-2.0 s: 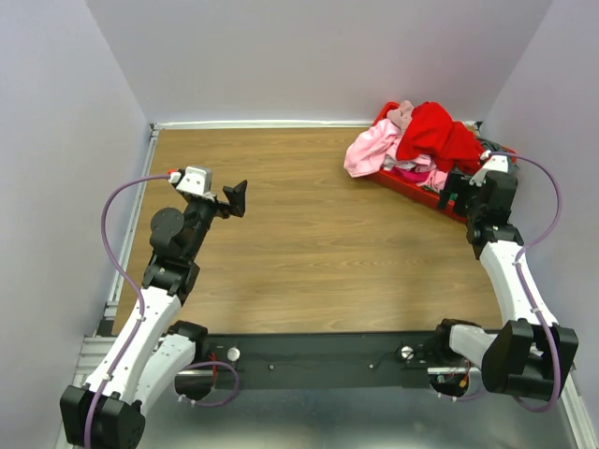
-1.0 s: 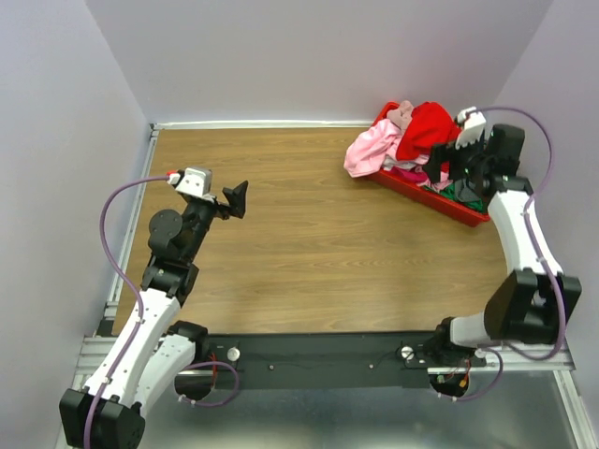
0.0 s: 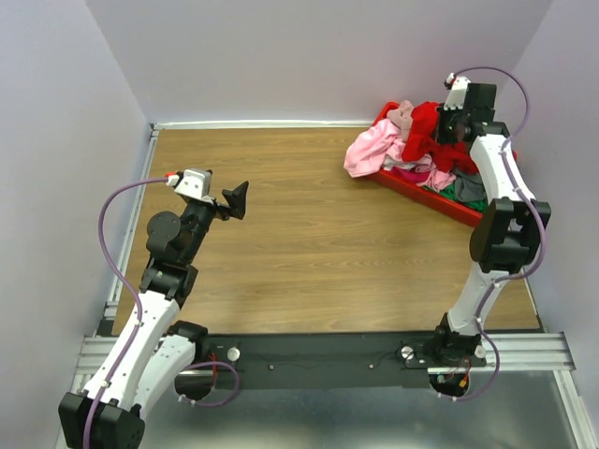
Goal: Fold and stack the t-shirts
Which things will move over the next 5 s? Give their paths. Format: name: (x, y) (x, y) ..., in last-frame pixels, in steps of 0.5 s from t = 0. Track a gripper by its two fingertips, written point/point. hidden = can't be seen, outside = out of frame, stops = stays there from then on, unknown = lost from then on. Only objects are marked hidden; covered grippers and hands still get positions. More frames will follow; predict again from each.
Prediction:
red t-shirt: (440, 138) (439, 113) (368, 152) (315, 245) (314, 251) (314, 251) (314, 251) (314, 251) (313, 248) (308, 246) (301, 214)
robot's left gripper: (214, 171)/(246, 180) (214, 171)/(246, 180) (212, 170)/(244, 179) (207, 168)/(240, 177) (253, 178)/(275, 195) (340, 221)/(356, 240) (342, 238)/(356, 251) (336, 246)/(336, 246) (314, 198)/(314, 198) (300, 202)/(300, 202) (279, 181)/(279, 181)
robot's right gripper: (432, 136)/(432, 136) (444, 74)/(444, 74) (383, 111)/(383, 111) (335, 192)/(343, 170) (381, 228)/(399, 210) (393, 235)/(412, 220) (396, 233)/(416, 221) (396, 233)/(417, 221) (381, 248)/(393, 228) (350, 240)/(354, 225) (348, 166)/(348, 166)

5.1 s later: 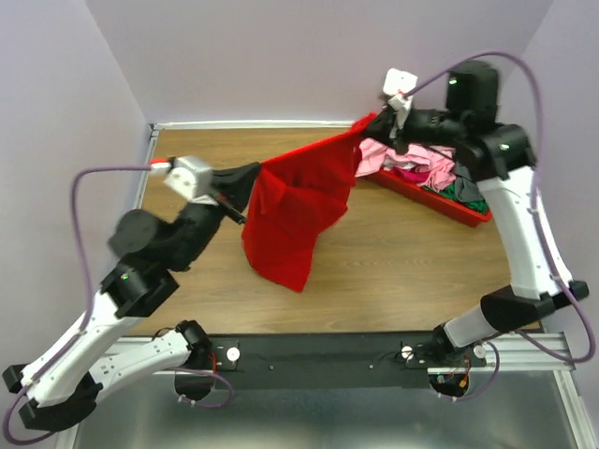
red t-shirt: (299, 202) (310, 210) (308, 221) (294, 228) (292, 229) (292, 229) (292, 229) (324, 247) (330, 253) stops
robot's left gripper: (262, 163)/(262, 163) (287, 150)/(287, 150) (263, 177)/(263, 177) (208, 170)/(230, 161) (223, 152)/(249, 153) (238, 191)/(263, 199) (235, 192)/(260, 200) (262, 199)/(280, 209) (322, 215)/(334, 230) (334, 220)/(343, 232) (324, 232)/(330, 241)
robot's right gripper: (358, 133)/(358, 133) (390, 106)/(390, 106) (370, 125)/(370, 125) (318, 162)/(336, 148) (335, 222)/(346, 203) (345, 240)/(357, 225) (348, 225)/(351, 223) (383, 258)/(383, 258) (375, 246)/(390, 223) (391, 224)/(408, 212) (391, 227)/(407, 215)

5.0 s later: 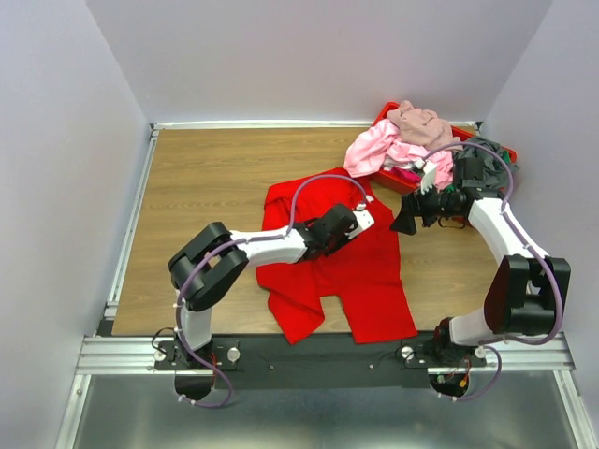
red t-shirt: (330, 254) (330, 254) (328, 241) stops
robot's left gripper: (325, 232)/(331, 242) (324, 231)/(324, 231) (274, 124)/(274, 124) (241, 115)/(269, 117) (227, 188)/(247, 185) (295, 280)/(314, 277) (270, 293)/(286, 280) (256, 273)/(260, 268) (254, 254)/(259, 250) (260, 285)/(273, 275) (264, 270)/(264, 270)
robot's right gripper: (391, 227)/(407, 215) (395, 226)/(412, 214) (395, 225)/(412, 213) (393, 232)/(408, 218) (364, 260)/(369, 240) (367, 262)/(378, 244) (371, 262)/(383, 244) (372, 262)/(384, 245) (375, 262)/(388, 244) stops

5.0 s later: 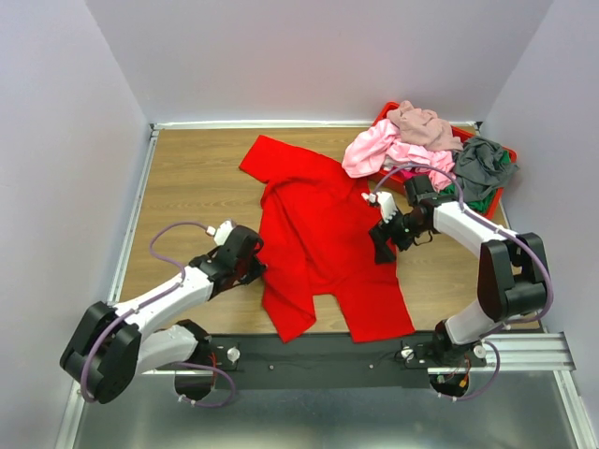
red t-shirt: (325, 239) (324, 239) (318, 238) (311, 235) (303, 233) (297, 231) stops
robot's left gripper: (264, 268)/(264, 268) (256, 248)/(256, 248) (230, 228)/(230, 228) (185, 212)/(185, 212) (179, 209)/(196, 193) (211, 233)/(226, 218) (228, 272)/(244, 257) (224, 284)/(237, 268) (220, 278)/(236, 261) (219, 283)/(232, 267) (221, 277)/(225, 271)
robot's right gripper: (376, 261)/(391, 244) (377, 260)/(392, 245) (388, 252)/(388, 252) (389, 252)/(389, 252) (379, 259)/(395, 243) (369, 270)/(371, 248) (371, 270)/(373, 250) (372, 268)/(377, 248) stops

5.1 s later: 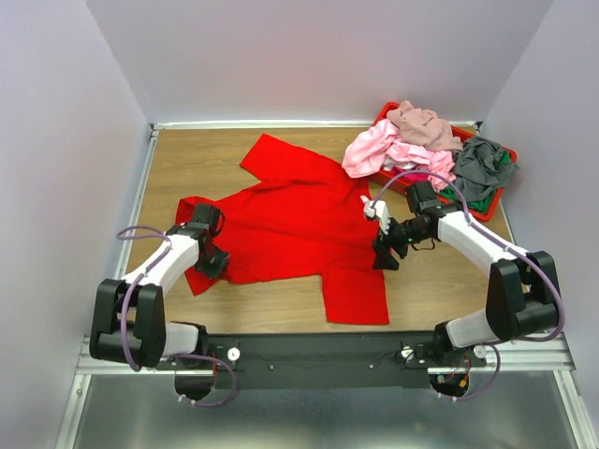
red t-shirt: (297, 231) (298, 231) (300, 230) (301, 225) (276, 197) (251, 146) (263, 162) (295, 221) (272, 183) (252, 143) (293, 232)
robot's left gripper: (222, 274)/(223, 272) (225, 266)/(225, 266) (230, 263)/(230, 263) (227, 253)/(227, 253) (196, 199)/(196, 199) (137, 55)/(137, 55) (204, 189)/(204, 189) (247, 249)/(247, 249) (198, 152)/(198, 152) (160, 96)/(160, 96) (242, 259)/(242, 259)
robot's right gripper: (373, 267)/(378, 247) (376, 281)/(374, 258) (375, 282)/(374, 266) (372, 265)/(372, 265) (330, 178)/(330, 178) (331, 48)/(331, 48) (356, 173)/(356, 173) (380, 253)/(380, 253) (325, 152)/(325, 152) (386, 56)/(386, 56) (370, 275)/(370, 275)

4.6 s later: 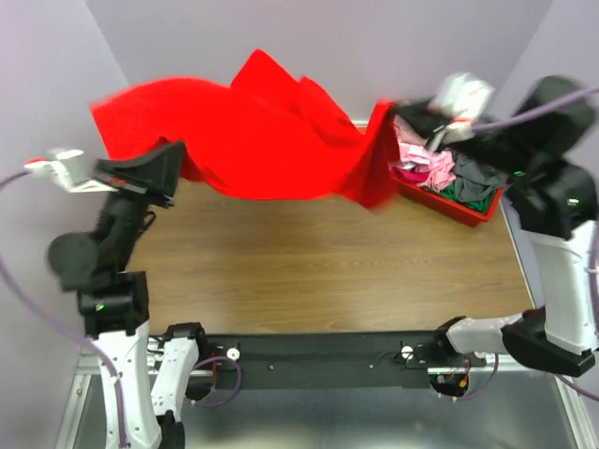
red t-shirt: (251, 138) (295, 233) (301, 234) (306, 236) stops
robot's left gripper: (183, 138)/(183, 138) (249, 274)/(249, 274) (256, 279)/(256, 279) (241, 243)/(247, 243) (235, 241)/(249, 238) (247, 250)/(261, 245) (244, 268)/(252, 261) (248, 259)/(255, 250) (245, 259)/(253, 250) (246, 261)/(253, 253) (247, 256)/(250, 253)
robot's right gripper: (378, 106)/(378, 106) (376, 284)/(376, 284) (379, 289)/(379, 289) (377, 275)/(376, 269) (366, 277)/(367, 262) (358, 277)/(358, 264) (339, 265)/(339, 251) (343, 275)/(343, 261) stops

